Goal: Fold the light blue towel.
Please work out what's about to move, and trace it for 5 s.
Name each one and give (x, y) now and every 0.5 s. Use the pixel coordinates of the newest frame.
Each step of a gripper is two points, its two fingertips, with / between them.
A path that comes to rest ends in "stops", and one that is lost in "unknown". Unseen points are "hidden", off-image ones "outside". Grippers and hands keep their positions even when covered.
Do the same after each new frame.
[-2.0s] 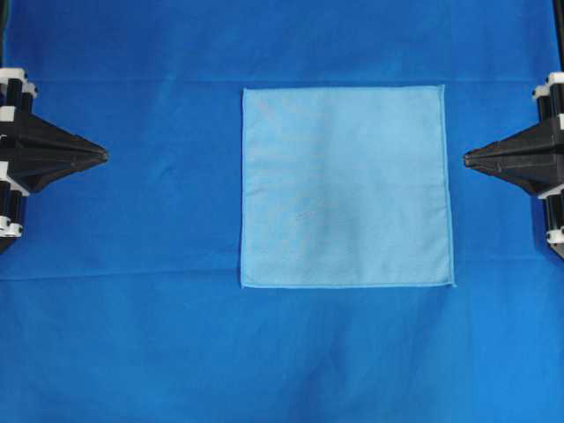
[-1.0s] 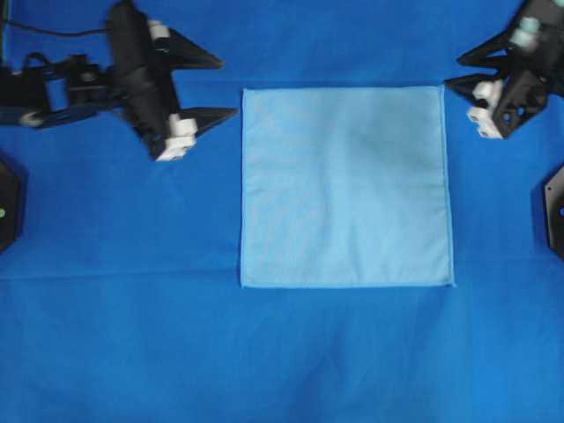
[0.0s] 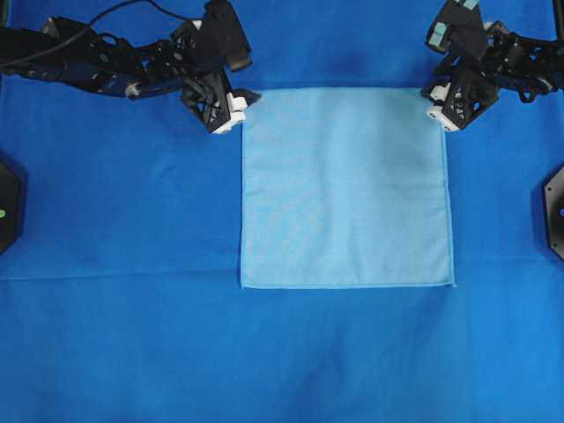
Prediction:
light blue towel: (346, 188) (346, 186) (345, 179) (345, 183) (345, 203) (345, 218) (345, 225) stops
robot's left gripper: (252, 56)/(268, 97) (259, 83)/(260, 89) (259, 65)/(261, 71) (263, 71)/(264, 77) (261, 154)/(261, 161) (262, 234)/(261, 241) (263, 254)/(262, 260) (265, 250)/(262, 266) (275, 208)/(265, 259) (277, 154)/(274, 202) (272, 144)/(270, 188)
robot's right gripper: (416, 99)/(440, 63) (425, 92)/(433, 80) (435, 79)/(443, 67) (437, 85)/(445, 72) (436, 161)/(443, 148) (436, 236)/(441, 222) (434, 264)/(437, 249) (429, 278)/(433, 255) (429, 268)/(439, 222) (426, 192)/(446, 149) (419, 196)/(437, 155)

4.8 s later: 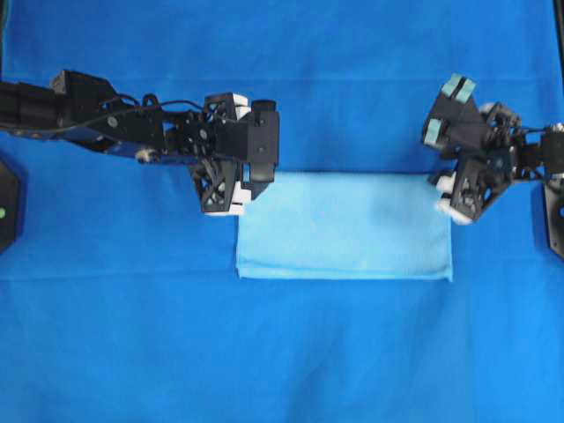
light blue towel: (345, 225) (345, 225) (341, 219) (343, 192) (350, 163) (342, 158) (316, 155) (336, 162) (397, 163) (353, 180) (338, 181)
robot's left gripper: (277, 143)/(275, 190) (266, 155)/(265, 185) (258, 176)/(257, 183) (255, 154)/(255, 162) (242, 142)/(242, 151) (270, 213)/(269, 223) (305, 257)/(302, 266) (337, 264)/(334, 274) (423, 273)/(420, 283) (341, 266)/(340, 275) (304, 264)/(302, 272)
robot's right gripper: (423, 191)/(442, 150) (419, 197)/(437, 157) (424, 191)/(430, 177) (437, 158)/(445, 142) (453, 144)/(461, 127) (411, 81)/(421, 65) (314, 39)/(323, 22) (327, 47)/(336, 29) (381, 58)/(390, 41) (324, 70)/(331, 53) (306, 72)/(313, 55)

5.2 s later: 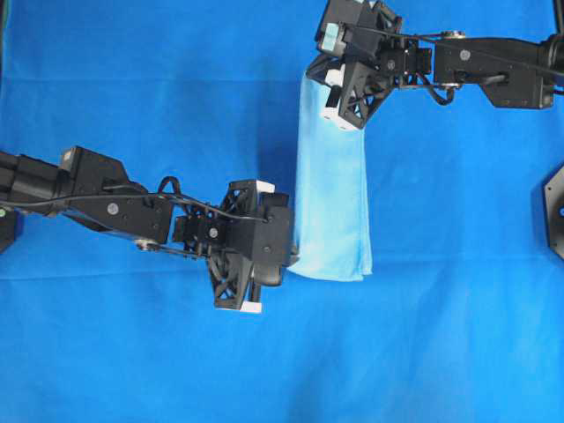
light blue towel: (332, 181) (316, 176) (316, 177) (316, 177) (316, 177) (316, 177) (316, 177) (316, 172) (314, 170) (311, 169) (309, 181)
robot's left gripper: (300, 261)/(299, 271) (276, 211)/(269, 267) (223, 149)/(223, 206) (182, 118)/(186, 175) (192, 112)/(198, 167) (249, 55)/(266, 100) (267, 54)/(285, 93) (276, 76)/(278, 82) (277, 42)/(280, 49) (274, 51)/(277, 58) (265, 148)/(266, 156)
robot's right gripper: (305, 76)/(314, 55) (303, 76)/(324, 29) (357, 98)/(378, 47) (410, 136)/(425, 85) (409, 127)/(427, 78) (368, 87)/(391, 44) (344, 100)/(364, 60) (354, 94)/(361, 79) (362, 69)/(371, 55) (360, 65)/(369, 49) (359, 153)/(365, 135)

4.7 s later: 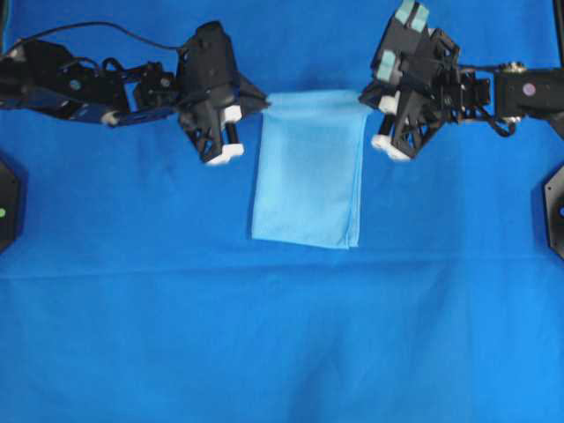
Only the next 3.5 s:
light blue towel: (310, 168) (308, 192) stops
robot's left gripper: (272, 93)/(274, 100) (266, 187)/(265, 195) (265, 207)/(264, 215) (268, 190)/(266, 233) (244, 174)/(240, 222) (145, 143)/(141, 197) (91, 144)/(89, 195) (83, 142)/(80, 193)
robot's right gripper: (359, 102)/(366, 84) (358, 182)/(363, 164) (352, 207)/(357, 189) (339, 227)/(352, 182) (359, 229)/(370, 176) (439, 192)/(448, 134) (484, 193)/(489, 137) (483, 194)/(489, 141)

